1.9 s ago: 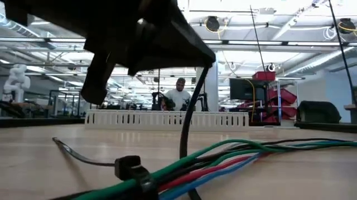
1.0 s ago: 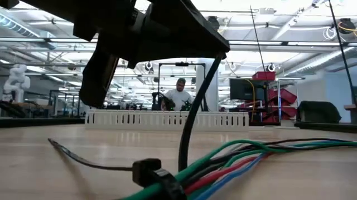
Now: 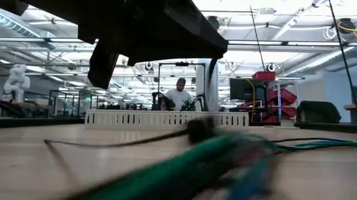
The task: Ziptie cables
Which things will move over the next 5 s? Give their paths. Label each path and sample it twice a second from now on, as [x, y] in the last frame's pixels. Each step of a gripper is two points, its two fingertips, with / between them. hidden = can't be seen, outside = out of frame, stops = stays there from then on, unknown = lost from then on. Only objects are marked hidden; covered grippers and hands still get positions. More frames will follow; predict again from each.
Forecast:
multicolored cable bundle: [251, 153] [262, 154] [267, 156] [254, 155] [254, 154] [238, 150] [221, 150] [210, 148] [201, 147] [194, 146] [190, 147]
black zip tie: [167, 136] [166, 161] [161, 181] [145, 179] [141, 177] [131, 168] [120, 162] [109, 155] [100, 150] [97, 148] [94, 146]
black zip tie: [209, 122] [212, 133] [214, 141] [211, 136] [212, 135] [213, 128] [218, 119] [215, 119] [211, 119] [210, 117] [216, 117]
left gripper: [223, 55]/[228, 44] [224, 63]/[228, 54] [226, 67]/[229, 59] [228, 57]/[233, 48] [229, 54]/[234, 45] [228, 55]/[232, 47] [232, 44]/[235, 36] [232, 52]/[235, 44] [230, 59]/[233, 51] [232, 58]/[234, 51] [229, 62]/[232, 55]
right gripper: outside outside [336, 112]/[343, 116] [304, 120]/[309, 119] [289, 99]/[295, 98] [264, 98]/[269, 97] [259, 100]/[265, 99] [254, 100]/[260, 98] [247, 98]/[253, 97] [238, 95]/[244, 94] [253, 86]/[259, 85]

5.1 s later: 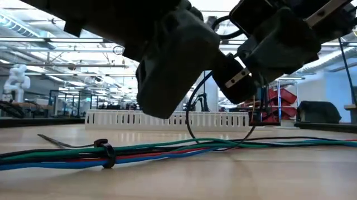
black zip tie: [218, 117] [215, 116] [213, 115] [209, 114] [204, 114] [201, 114] [201, 114] [201, 114] [200, 113] [199, 113] [209, 113]
left gripper: [229, 63]/[231, 56] [229, 69]/[231, 62] [229, 74]/[231, 68] [228, 80]/[231, 74] [228, 83]/[230, 77] [228, 80]/[230, 74] [227, 80]/[229, 74] [226, 80]/[228, 74] [226, 81]/[228, 75] [225, 80]/[227, 74] [227, 92]/[230, 85]
right gripper: [258, 84]/[263, 83] [250, 86]/[255, 85] [241, 87]/[247, 86] [235, 89]/[240, 88] [231, 85]/[237, 85] [229, 72]/[234, 74] [225, 62]/[229, 66] [221, 58]/[225, 62] [217, 60]/[222, 63] [213, 58]/[217, 61] [201, 51]/[204, 57]

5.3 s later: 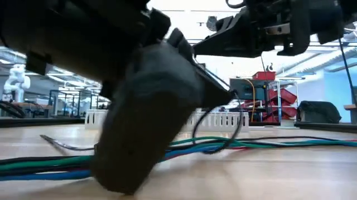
multicolored cable bundle: [192, 147] [198, 149] [198, 147] [192, 144] [204, 140] [216, 136] [220, 134] [220, 134] [220, 134] [219, 134] [213, 131]
black zip tie: [93, 149] [94, 151] [91, 152] [99, 149] [113, 142] [127, 135] [138, 131] [138, 131] [138, 131] [135, 131] [125, 130]
black zip tie: [218, 114] [230, 119] [216, 118] [208, 114] [202, 106] [197, 98] [189, 94] [188, 93] [186, 93] [187, 93] [187, 90]
left gripper: [230, 101]/[233, 94] [240, 117]/[243, 110] [222, 122]/[225, 114] [228, 110]/[231, 103] [212, 95]/[215, 88] [197, 80]/[199, 74] [192, 87]/[196, 82] [186, 112]/[195, 111] [183, 118]/[192, 116] [185, 119]/[194, 118] [186, 119]/[194, 118]
right gripper: [192, 47]/[195, 53] [202, 51]/[204, 57] [205, 53]/[208, 58] [195, 60]/[197, 66] [195, 47]/[197, 52] [195, 33]/[197, 38] [193, 25]/[195, 30] [192, 24]/[194, 29] [190, 24]/[193, 29] [188, 25]/[190, 30] [184, 24]/[186, 29]

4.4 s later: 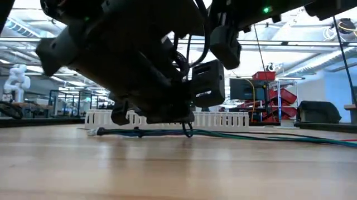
multicolored cable bundle: [220, 134] [214, 131] [209, 133] [202, 141] [193, 144] [190, 144] [190, 144] [190, 144] [189, 143] [187, 138] [195, 120]
black zip tie: [137, 131] [127, 130] [118, 130] [105, 134] [98, 137] [96, 138] [96, 138] [96, 138] [95, 138] [94, 132] [101, 107]
black zip tie: [187, 93] [187, 90] [187, 91] [184, 113] [186, 131] [187, 137] [187, 137] [187, 137] [186, 137] [181, 133] [182, 116]
left gripper: [185, 119]/[194, 118] [186, 119]/[194, 118] [190, 122]/[197, 120] [192, 134]/[199, 129] [185, 60]/[200, 47] [136, 40]/[146, 26] [62, 92]/[77, 80] [41, 150]/[57, 133] [50, 149]/[60, 139] [49, 137]/[60, 131] [66, 90]/[75, 85]
right gripper: [189, 26]/[191, 31] [185, 24]/[187, 29] [183, 29]/[185, 34] [186, 41]/[188, 51] [203, 50]/[203, 66] [230, 53]/[245, 60] [250, 101]/[280, 112] [245, 135]/[276, 152] [239, 138]/[267, 150] [240, 138]/[266, 149] [237, 137]/[255, 146]

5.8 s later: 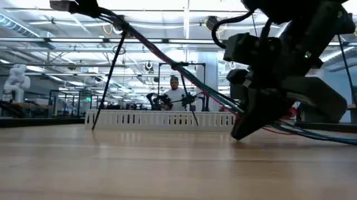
multicolored cable bundle: [208, 90] [209, 59] [211, 29] [203, 61] [196, 92] [190, 101] [187, 96] [186, 95] [185, 106] [184, 117] [183, 120]
black zip tie: [112, 68] [127, 55] [142, 42] [138, 67] [133, 92] [128, 103] [123, 104] [122, 104] [122, 106] stops
black zip tie: [185, 89] [179, 72] [173, 56] [168, 66] [163, 76] [160, 82] [158, 84] [156, 85] [155, 93] [154, 100] [154, 100]
left gripper: [94, 16]/[99, 12] [115, 15]/[119, 13] [136, 14]/[139, 13] [128, 49]/[132, 49] [120, 84]/[125, 84] [113, 100]/[117, 100] [106, 103]/[111, 102] [102, 106]/[107, 105] [99, 106]/[104, 106] [98, 109]/[103, 108] [99, 110]/[103, 109]
right gripper: [233, 136]/[238, 140] [224, 89]/[228, 92] [215, 42]/[218, 44] [211, 71]/[215, 72] [207, 100]/[212, 100] [204, 111]/[209, 111] [202, 110]/[207, 110] [201, 110]/[207, 110] [203, 116]/[210, 116] stops

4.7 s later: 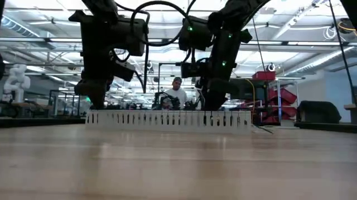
multicolored cable bundle: [184, 119] [183, 120] [200, 123] [204, 128] stops
black zip tie: [122, 109] [123, 108] [131, 96] [133, 104] [135, 100] [135, 98] [135, 98] [136, 96] [131, 94] [129, 121] [128, 137]
black zip tie: [153, 101] [154, 100] [168, 89] [168, 140] [168, 140] [168, 139] [169, 139] [176, 137] stops
white slotted cable duct: [168, 121] [170, 121] [197, 117] [200, 120] stops
left gripper: [98, 110]/[103, 109] [99, 110]/[103, 109] [122, 112]/[126, 110] [131, 106]/[134, 104] [139, 88]/[143, 87] [138, 76]/[142, 75] [135, 71]/[139, 70] [131, 71]/[135, 70] [117, 66]/[121, 64] [123, 35]/[127, 34] [121, 37]/[126, 35]
right gripper: [205, 120]/[212, 120] [203, 117]/[210, 117] [217, 93]/[223, 96] [209, 92]/[215, 94] [204, 95]/[210, 97] [197, 101]/[202, 102] [192, 110]/[196, 110] [194, 105]/[199, 105] [201, 79]/[205, 83] [209, 84]/[213, 94] [213, 92]/[217, 106]

